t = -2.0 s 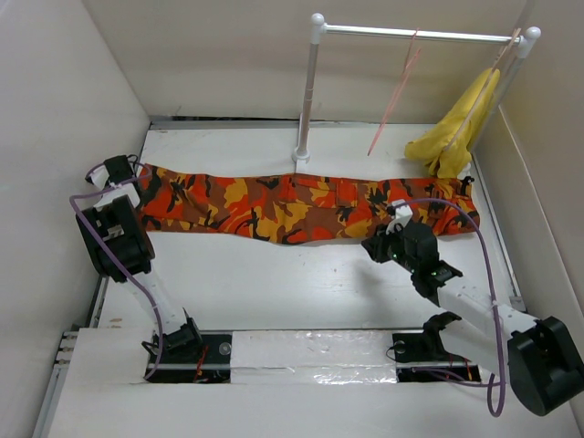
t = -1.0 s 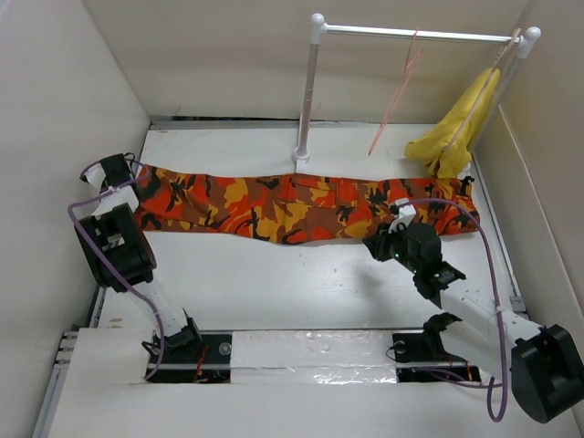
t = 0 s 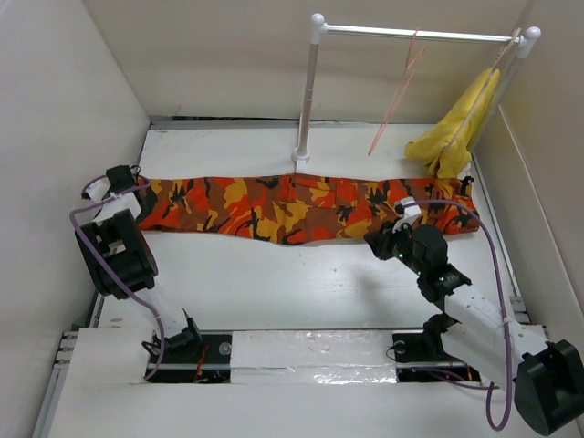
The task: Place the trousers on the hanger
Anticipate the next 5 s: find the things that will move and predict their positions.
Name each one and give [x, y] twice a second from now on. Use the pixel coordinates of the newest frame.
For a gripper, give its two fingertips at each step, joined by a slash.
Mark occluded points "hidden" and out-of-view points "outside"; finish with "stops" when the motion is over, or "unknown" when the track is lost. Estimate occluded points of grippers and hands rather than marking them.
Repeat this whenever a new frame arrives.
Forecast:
orange camouflage trousers: [307, 208] [308, 208] [308, 208] [308, 208] [307, 211] [305, 214] [305, 214] [315, 237] [306, 246] stops
robot's left gripper: [124, 235]/[135, 221] [135, 238]/[149, 222] [140, 234]/[150, 222] [145, 225]/[147, 223] [136, 232]/[137, 229] [135, 236]/[137, 233] [137, 237]/[139, 234] [131, 245]/[132, 242] [151, 213]/[163, 199] [251, 204]/[253, 203] [291, 235]/[294, 235]
robot's right gripper: [363, 235]/[365, 235] [371, 234]/[386, 232] [391, 241]/[408, 249] [404, 233]/[404, 233] [421, 231]/[421, 231] [410, 232]/[429, 245] [423, 229]/[423, 229] [448, 251]/[449, 251] [451, 247]/[471, 267] [467, 249]/[477, 274] [461, 241]/[461, 241]

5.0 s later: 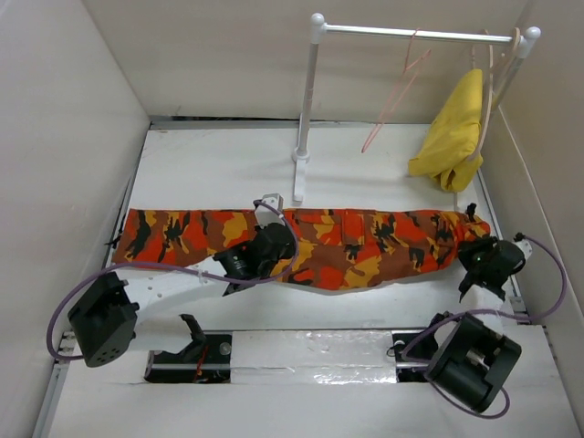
orange camouflage trousers: [306, 245] [272, 244] [273, 236] [343, 229] [318, 245] [286, 262] [266, 270] [261, 270] [261, 270] [272, 253] [283, 243]
robot's left gripper: [291, 235]/[294, 235] [281, 255]/[284, 255] [299, 268]/[302, 268] [376, 278]/[379, 279] [282, 213]/[293, 211] [181, 209]/[187, 206] [175, 217]/[182, 213] [269, 244]/[279, 242] [266, 283]/[274, 280] [252, 259]/[259, 254] [264, 227]/[272, 224]
robot's right gripper: [461, 241]/[461, 241] [366, 217]/[366, 217] [364, 182]/[364, 182] [392, 159]/[392, 159] [338, 160]/[339, 160] [221, 203]/[221, 203] [208, 264]/[221, 250] [323, 244]/[331, 241] [345, 243]/[361, 242] [356, 223]/[356, 223] [372, 210]/[379, 212]

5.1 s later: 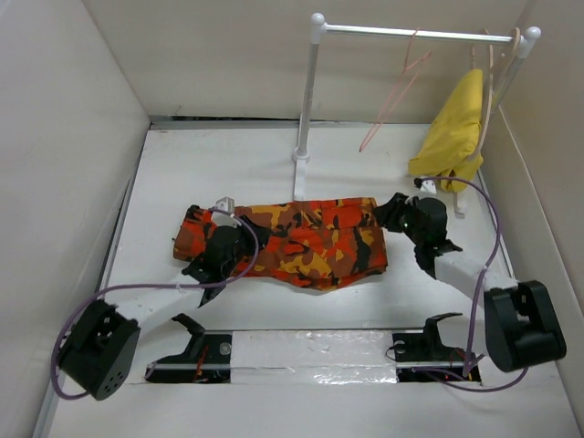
pink wire hanger: [398, 89] [398, 89] [398, 89] [398, 89] [394, 89] [402, 89] [389, 159] [379, 201] [376, 215] [378, 220] [368, 237]
robot's left gripper: [262, 231]/[268, 229] [258, 246]/[263, 245] [273, 224]/[275, 224] [275, 228]/[277, 228] [275, 228]/[278, 229] [272, 229]/[281, 230] [309, 213]/[322, 217] [355, 202]/[371, 205] [358, 194]/[372, 195] [367, 197]/[370, 197] [360, 215]/[363, 215]
robot's right gripper: [372, 209]/[379, 210] [370, 263]/[370, 263] [384, 181]/[384, 181] [376, 98]/[394, 100] [379, 107]/[379, 107] [386, 111]/[386, 111] [365, 197]/[365, 197] [365, 229]/[365, 229] [365, 234]/[365, 234] [364, 239]/[364, 239] [376, 234]/[385, 232]

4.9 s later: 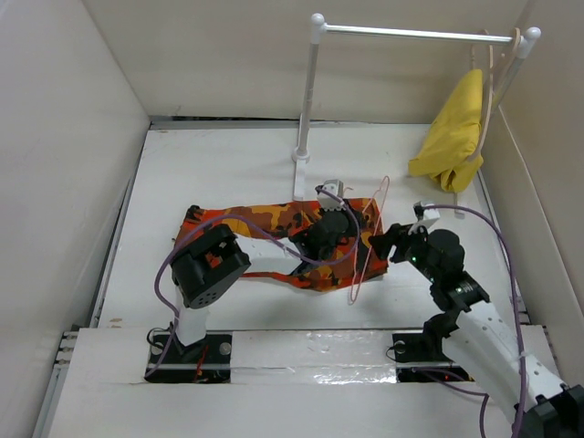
orange camouflage trousers: [285, 242] [285, 242] [285, 242] [285, 242] [285, 242] [292, 241] [313, 242] [324, 242] [321, 241] [326, 244] [330, 243]
pink wire hanger: [367, 235] [378, 245] [376, 246] [373, 246] [369, 244] [346, 244] [323, 249] [311, 250] [316, 240] [321, 236] [324, 228]
robot's left gripper: [359, 213]/[362, 213] [369, 224]/[372, 223] [363, 225]/[366, 224] [356, 225]/[358, 224] [354, 224]/[357, 223] [332, 223]/[334, 222] [302, 230]/[304, 229] [300, 228]/[303, 227] [311, 215]/[315, 215] [317, 211]/[320, 211] [319, 209]/[323, 210]
robot's right gripper: [369, 237]/[384, 234] [382, 236]/[382, 236] [370, 238]/[380, 238] [371, 232]/[385, 233] [368, 241]/[373, 241] [387, 225]/[387, 225] [419, 230]/[419, 230] [414, 231]/[414, 231] [365, 222]/[382, 218] [330, 236]/[345, 227] [304, 248]/[311, 245]

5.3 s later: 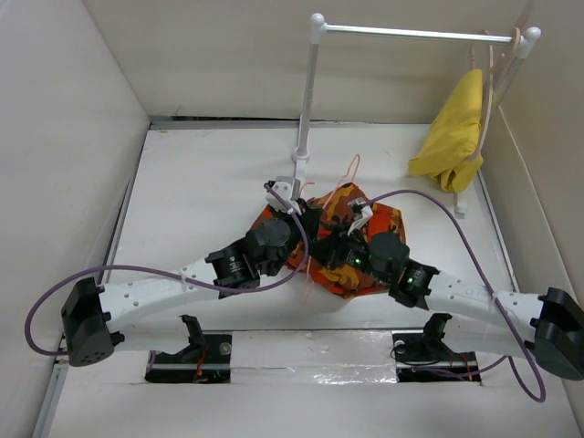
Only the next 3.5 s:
orange camouflage trousers: [332, 243] [334, 238] [338, 217] [355, 176] [353, 156] [359, 146] [361, 142] [361, 141]
pink wire hanger: [326, 224] [330, 210] [343, 172] [362, 112] [361, 93] [372, 85] stops
robot's left gripper: [318, 207]/[322, 208] [316, 174]/[338, 179] [281, 174]/[303, 181] [280, 207]/[303, 212] [278, 205]/[300, 209] [279, 205]/[301, 209] [280, 206]/[302, 210] [289, 207]/[312, 212]
robot's right gripper: [301, 246]/[301, 246] [305, 233]/[305, 233] [325, 181]/[325, 181] [338, 125]/[338, 125] [339, 98]/[339, 98] [357, 88]/[357, 88] [354, 94]/[369, 99] [357, 170]/[377, 164]

